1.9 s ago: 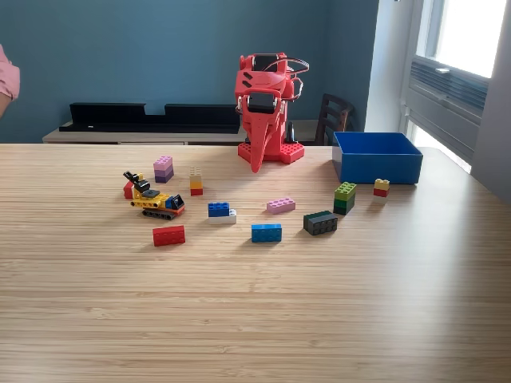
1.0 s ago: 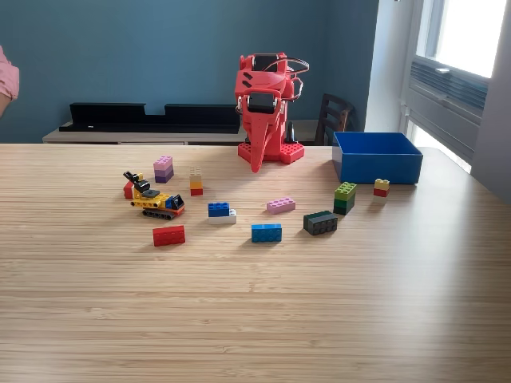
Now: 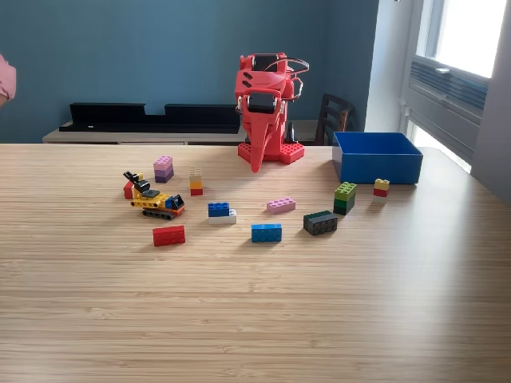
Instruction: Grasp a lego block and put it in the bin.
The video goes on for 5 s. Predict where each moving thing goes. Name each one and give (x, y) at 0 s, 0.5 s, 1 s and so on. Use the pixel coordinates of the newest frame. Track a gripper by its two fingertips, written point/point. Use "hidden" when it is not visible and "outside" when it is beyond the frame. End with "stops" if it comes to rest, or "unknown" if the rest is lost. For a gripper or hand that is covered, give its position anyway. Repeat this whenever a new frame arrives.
gripper: (254, 177)/(254, 177) (254, 177)/(254, 177) (254, 177)/(254, 177) (256, 177)/(256, 177) (257, 176)/(257, 176) (253, 175)/(253, 175) (220, 170)/(219, 169) (194, 143)/(162, 132) (187, 161)/(153, 160) (172, 183)/(136, 187) (170, 202)/(142, 209)

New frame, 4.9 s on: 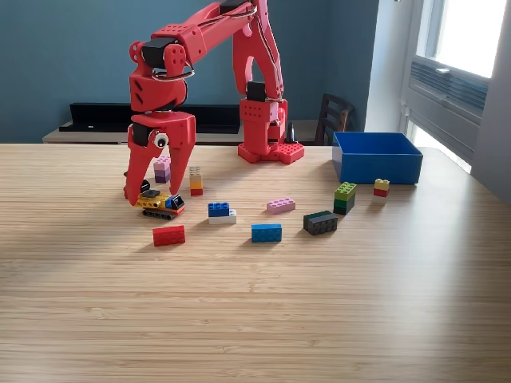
yellow lego crane vehicle: (156, 200) (159, 200) (190, 177) (238, 139) (287, 101) (371, 102) (389, 124) (390, 152) (382, 153) stops
gripper: (171, 199)/(140, 207) (166, 208)/(152, 211) (169, 209)/(157, 212) (188, 190)/(178, 195) (294, 118)/(291, 117) (384, 112)/(393, 113) (387, 120)/(397, 122) (399, 124)/(427, 130) (410, 119)/(429, 121) (383, 130)/(383, 130) (311, 141)/(311, 141)

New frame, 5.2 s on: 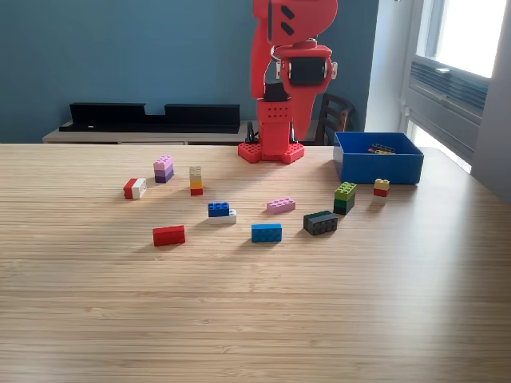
pink and purple lego stack: (164, 169) (164, 169) (164, 169) (164, 169) (164, 169) (164, 169) (164, 169) (164, 169) (177, 169) (160, 124) (250, 118)
gripper: (301, 142)/(301, 142) (287, 142)/(287, 142) (228, 143)/(228, 143) (164, 130)/(164, 130) (169, 142)/(164, 143) (184, 144)/(151, 154) (181, 158)/(154, 163) (177, 169)/(154, 173) (183, 178)/(176, 179) (165, 131)/(157, 132) (242, 131)/(239, 133)

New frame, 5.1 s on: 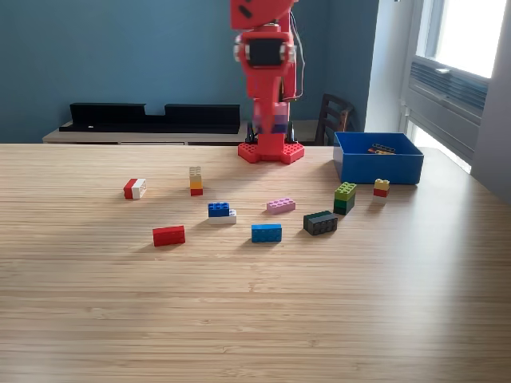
pink and purple lego stack: (271, 118) (379, 111) hidden hidden hidden hidden hidden hidden hidden hidden hidden
gripper: (277, 132)/(276, 134) (393, 120)/(400, 121) (377, 127)/(384, 128) (378, 125)/(425, 136) (356, 136)/(357, 136) (305, 141)/(305, 141) (291, 142)/(291, 142) (252, 142)/(252, 142) (228, 149)/(228, 149) (252, 165)/(256, 176) (253, 163)/(257, 172)

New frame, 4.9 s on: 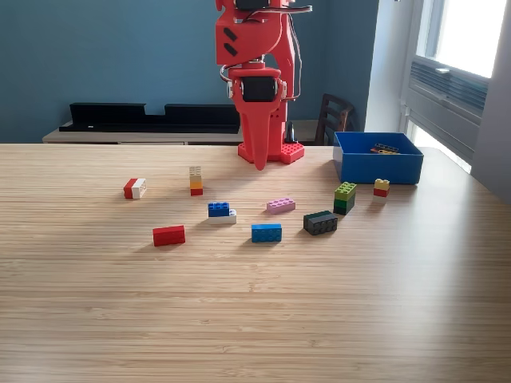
dark green and grey lego block: (320, 223) (320, 223) (320, 223) (320, 223) (320, 223) (320, 223) (320, 223) (318, 223) (308, 224) stops
gripper: (253, 164)/(257, 172) (253, 163)/(257, 172) (246, 163)/(248, 171) (269, 164)/(278, 173) (284, 168)/(297, 179) (291, 204)/(307, 225) (310, 217)/(329, 239) (327, 220)/(329, 223) (329, 218)/(329, 218) (324, 215)/(324, 215) (317, 216)/(336, 242)

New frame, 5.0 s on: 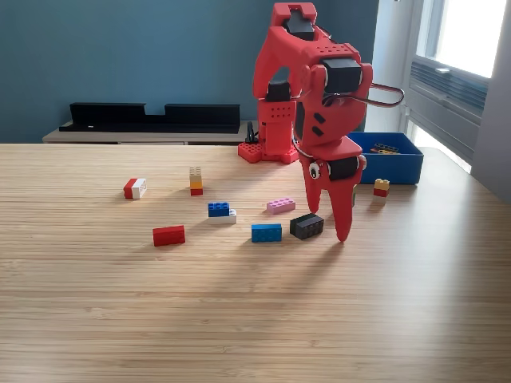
light blue lego brick: (267, 233) (267, 233) (267, 233) (267, 233) (267, 227) (282, 205) (346, 180) (393, 137) (384, 122) (374, 151) (374, 152)
gripper: (317, 216)/(336, 242) (300, 205)/(317, 232) (263, 218)/(266, 237) (261, 236)/(262, 248) (261, 238)/(261, 240) (262, 212)/(262, 214) (339, 188)/(341, 190) (399, 139)/(403, 140) (379, 124)/(382, 125) (376, 124)/(417, 137) (361, 131)/(365, 133)

